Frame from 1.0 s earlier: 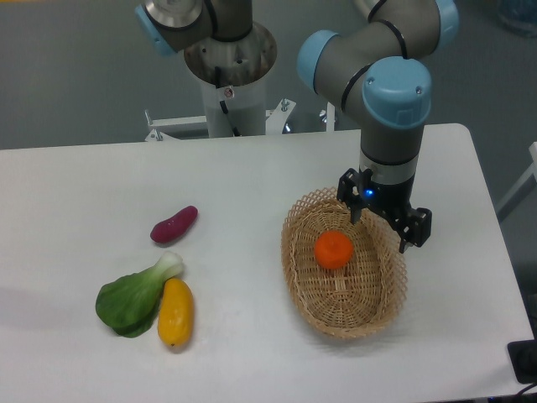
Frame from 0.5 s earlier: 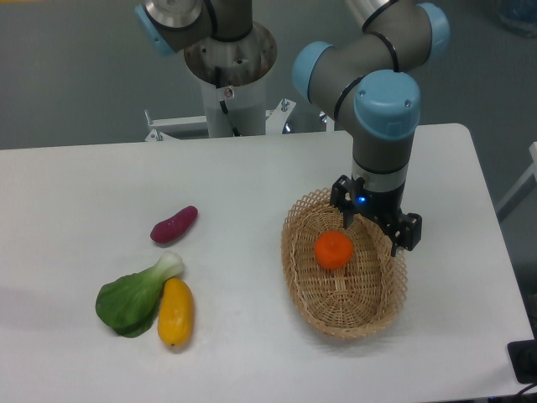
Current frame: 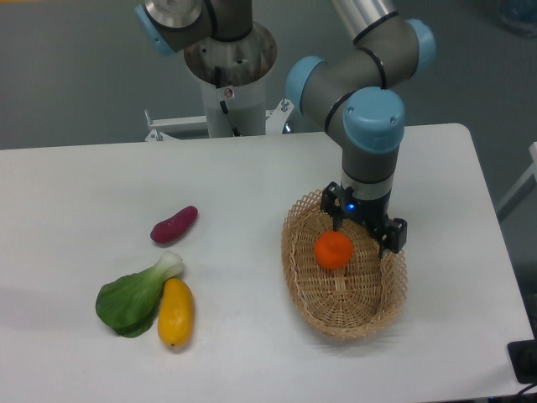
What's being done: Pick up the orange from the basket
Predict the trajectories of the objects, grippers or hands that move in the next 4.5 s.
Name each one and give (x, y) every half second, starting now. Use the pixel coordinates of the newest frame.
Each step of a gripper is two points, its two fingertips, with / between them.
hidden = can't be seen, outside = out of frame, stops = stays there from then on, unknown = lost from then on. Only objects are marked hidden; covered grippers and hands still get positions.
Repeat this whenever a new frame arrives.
orange: (334, 249) (334, 249) (334, 249) (334, 249) (334, 249) (333, 252) (347, 264) (336, 268) (319, 272) (305, 275)
gripper: (381, 252)/(339, 227) (367, 260)/(336, 228) (358, 257)/(324, 229) (357, 255)/(318, 233) (350, 252)/(311, 233) (348, 255)/(320, 242) (372, 268)/(341, 254) (353, 271)/(319, 253) (326, 282)/(291, 267) (326, 278)/(292, 263)

